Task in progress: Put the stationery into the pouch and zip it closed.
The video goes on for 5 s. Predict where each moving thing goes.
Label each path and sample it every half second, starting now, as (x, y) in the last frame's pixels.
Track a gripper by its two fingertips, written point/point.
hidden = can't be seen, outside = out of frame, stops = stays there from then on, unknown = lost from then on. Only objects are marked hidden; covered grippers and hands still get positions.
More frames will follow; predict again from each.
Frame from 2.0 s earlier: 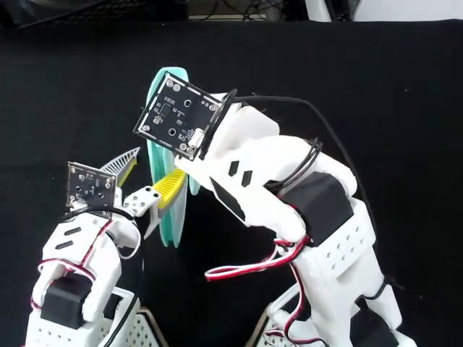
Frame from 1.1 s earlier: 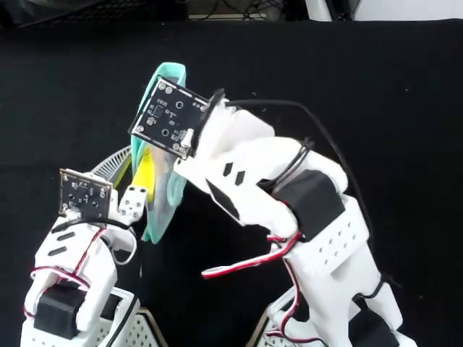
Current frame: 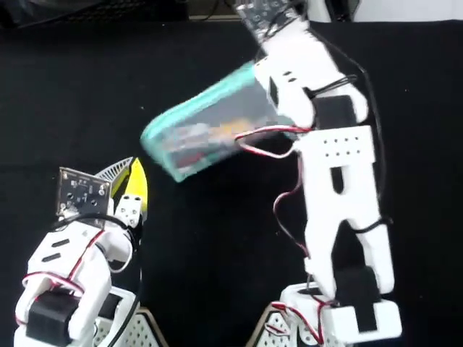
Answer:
clear pouch with teal trim: (214, 120) (232, 121) (233, 121) (233, 121) (233, 121) (233, 117) (223, 101) (205, 113) (192, 160) (194, 172) (196, 142)
left gripper: (133, 157)/(137, 158) (105, 155)/(129, 154) (96, 161)/(130, 160) (99, 166)/(134, 166) (99, 166)/(134, 166) (99, 166)/(134, 166) (99, 166)/(134, 166) (99, 166)/(134, 166) (98, 166)/(133, 166) (126, 169)/(160, 176) (151, 168)/(189, 182)
right gripper: (263, 45)/(268, 42) (263, 57)/(268, 54) (291, 82)/(296, 79) (308, 93)/(313, 90) (307, 89)/(312, 85) (304, 79)/(308, 76) (264, 47)/(269, 43) (221, 52)/(226, 47) (210, 103)/(215, 98) (213, 110)/(217, 105) (214, 89)/(219, 84)

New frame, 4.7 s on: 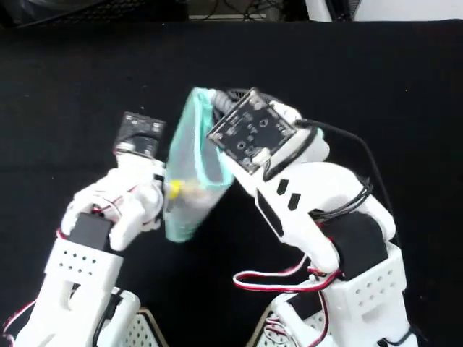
clear pouch with teal trim: (198, 165) (196, 127) (196, 140) (193, 156) (183, 156) (173, 161) (171, 160) (172, 160) (171, 160) stops
left gripper: (145, 171)/(179, 182) (156, 166)/(195, 182) (140, 171)/(184, 191) (133, 177)/(179, 200) (146, 179)/(193, 206) (151, 171)/(172, 179) (150, 167)/(165, 168) (150, 167)/(165, 167) (149, 167)/(164, 167) (147, 167)/(162, 167) (146, 170)/(162, 168)
right gripper: (213, 99)/(218, 94) (215, 83)/(220, 78) (210, 98)/(215, 93) (203, 112)/(208, 107) (192, 112)/(197, 107) (201, 144)/(205, 139) (211, 168)/(216, 164) (195, 182)/(214, 156) (175, 166)/(198, 136) (161, 147)/(182, 121) (161, 143)/(171, 131)

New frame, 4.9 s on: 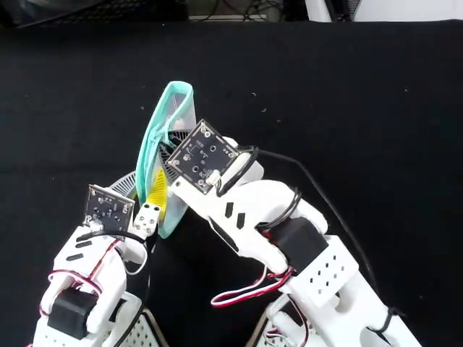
right gripper: (159, 143)/(168, 132) (170, 144)/(184, 125) (175, 140)/(193, 118) (171, 142)/(188, 119) (165, 149)/(180, 128) (166, 146)/(176, 131) (173, 144)/(180, 135) (178, 134)/(185, 124) (174, 128)/(185, 114) (171, 124)/(182, 111) (172, 128)/(181, 116)

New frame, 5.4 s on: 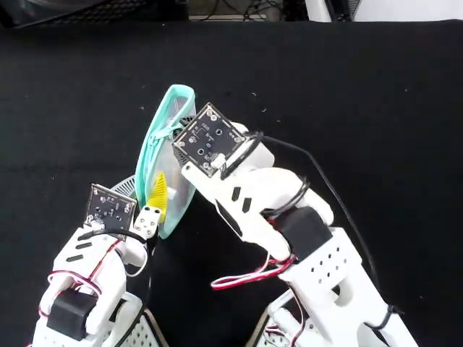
clear pouch with teal trim: (167, 160) (170, 158) (173, 154) (176, 152) (177, 150) stops
left gripper: (145, 173)/(161, 171) (148, 172)/(163, 172) (150, 172)/(164, 172) (154, 171)/(166, 172) (156, 164)/(173, 167) (154, 148)/(171, 154) (155, 140)/(169, 145) (155, 140)/(168, 142) (155, 144)/(168, 147) (154, 144)/(166, 147) (152, 144)/(164, 147)
right gripper: (173, 131)/(180, 119) (177, 114)/(183, 106) (180, 99)/(184, 94) (188, 95)/(193, 91) (189, 98)/(193, 93) (187, 112)/(192, 107) (194, 115)/(199, 109) (200, 112)/(207, 105) (213, 96)/(220, 89) (217, 89)/(222, 84) (217, 87)/(222, 81)

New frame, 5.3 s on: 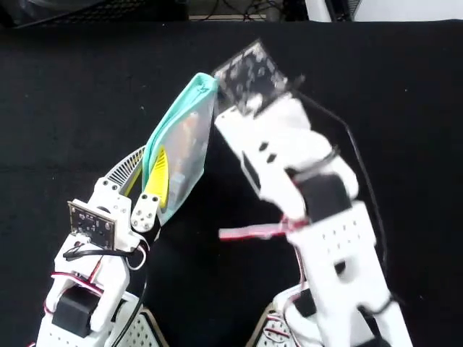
clear pouch with teal trim: (179, 149) (161, 147) (52, 153) (109, 182) (148, 187) (161, 181) (171, 163) (172, 145) (176, 139) (200, 154) (215, 163)
left gripper: (150, 144)/(162, 146) (122, 141)/(135, 140) (40, 142)/(61, 140) (157, 141)/(169, 145) (213, 143)/(224, 149) (214, 134)/(224, 140) (192, 96)/(204, 99) (131, 61)/(170, 63) (123, 78)/(163, 81) (153, 113)/(181, 118) (125, 146)/(149, 150)
right gripper: (216, 85)/(222, 80) (233, 122)/(264, 97) (255, 179)/(265, 173) (279, 181)/(285, 177) (279, 181)/(285, 177) (279, 181)/(285, 177) (279, 181)/(285, 177) (279, 181)/(285, 177) (279, 181)/(285, 177) (301, 171)/(308, 168) (307, 164)/(314, 163)

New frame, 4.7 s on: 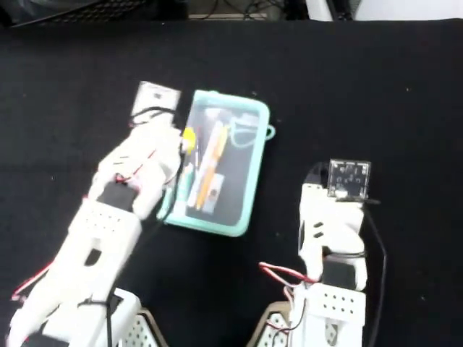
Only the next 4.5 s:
left gripper: (166, 123)/(191, 129) (98, 162)/(121, 164) (95, 186)/(113, 188) (93, 211)/(106, 211) (91, 226)/(101, 225) stops
right gripper: (315, 165)/(323, 163) (302, 164)/(308, 163) (288, 189)/(295, 187) (274, 213)/(281, 211) (271, 227)/(278, 225) (283, 227)/(290, 225) (295, 226)/(302, 225) (303, 226)/(309, 225) stops

